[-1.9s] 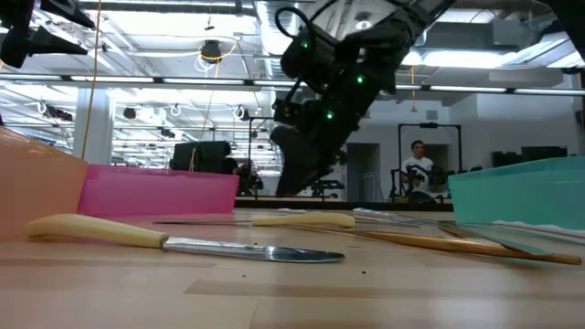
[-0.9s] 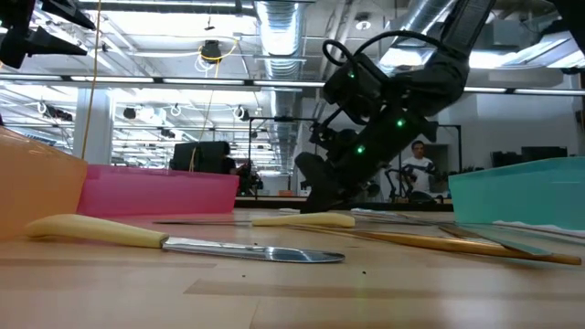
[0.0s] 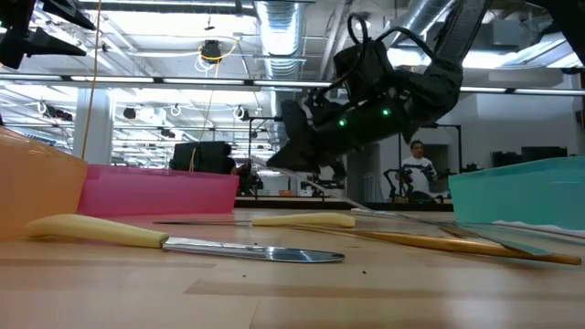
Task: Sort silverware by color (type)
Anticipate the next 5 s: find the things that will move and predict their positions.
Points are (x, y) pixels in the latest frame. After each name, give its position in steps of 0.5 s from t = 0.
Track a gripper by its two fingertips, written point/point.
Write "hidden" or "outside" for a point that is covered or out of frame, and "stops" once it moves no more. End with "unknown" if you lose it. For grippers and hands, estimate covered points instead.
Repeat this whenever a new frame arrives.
silver knife: (309, 183) (248, 104) (229, 44) (224, 33) (153, 51) (119, 53) hidden (14, 32) (8, 26) (7, 26) (15, 36)
robot's right gripper: (266, 167)/(269, 169) (214, 84)/(215, 87) outside outside outside outside outside outside outside outside outside

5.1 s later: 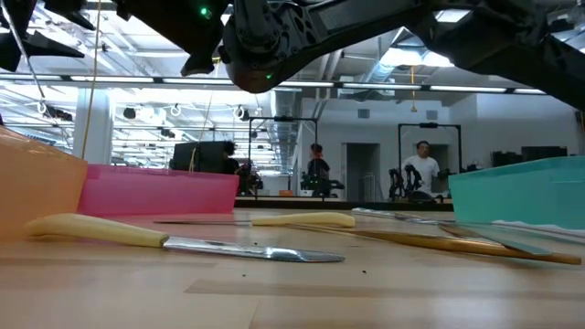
silver knife: (16, 38) hidden (35, 13) (50, 39) (83, 51) (105, 64) (112, 91) (116, 105) (118, 105) (106, 115) (83, 134)
robot's left gripper: (86, 56)/(97, 33) (84, 62)/(95, 39) (84, 62)/(96, 39) (82, 67)/(94, 45) stops

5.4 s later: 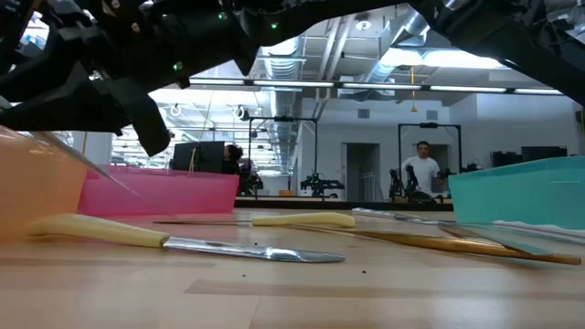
robot's right gripper: outside (14, 135)/(11, 128) outside outside outside outside outside outside outside (197, 58)/(206, 59) (342, 162)/(345, 154)

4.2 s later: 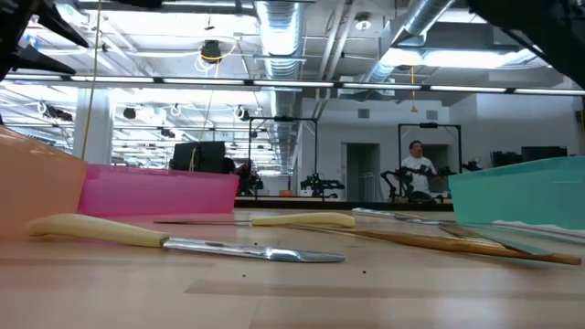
copper knife: (433, 243) (433, 243) (433, 243) (433, 243) (425, 237) (407, 232) (377, 222) (285, 188) (213, 155) (177, 106) (147, 53)
robot's right gripper: outside (259, 100)/(269, 102) (383, 194)/(385, 185) (362, 239)/(373, 232) (368, 239)/(373, 237) (364, 234)/(364, 234) (336, 212)/(336, 212) (260, 174)/(260, 174) (195, 133)/(195, 133) (170, 91)/(171, 92) (140, 16)/(140, 16)

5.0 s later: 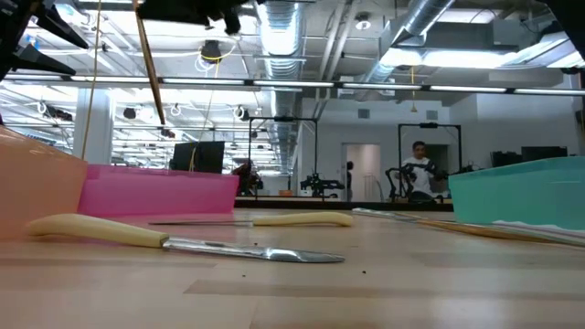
copper knife: (147, 53) (150, 53) (153, 54) (155, 54) (149, 99) (150, 125) (155, 149) (161, 172) (160, 172) hidden hidden
robot's right gripper: (140, 16)/(140, 16) (160, 18)/(160, 18) (177, 9)/(178, 9) (158, 44)/(159, 44) (149, 81)/(149, 81) (146, 112)/(146, 112) (152, 136)/(153, 136) (159, 175)/(159, 174) (157, 175)/(158, 174) (154, 172)/(157, 170) (152, 159)/(157, 155)

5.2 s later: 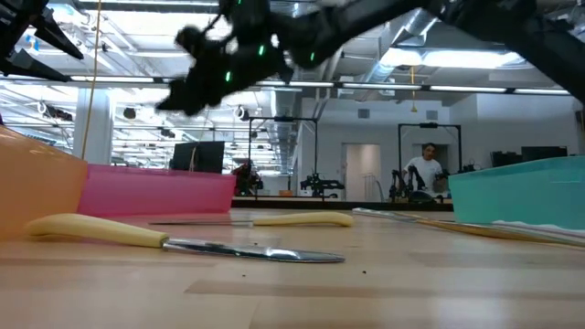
robot's right gripper: (155, 112)/(160, 109) (220, 44)/(224, 45) (383, 58)/(384, 60) outside/(468, 8) (340, 110)/(341, 110) (308, 134)/(310, 137) (306, 148)/(307, 151) (305, 158)/(308, 163) (294, 224)/(298, 221) (306, 253)/(309, 248) (305, 249)/(307, 247)

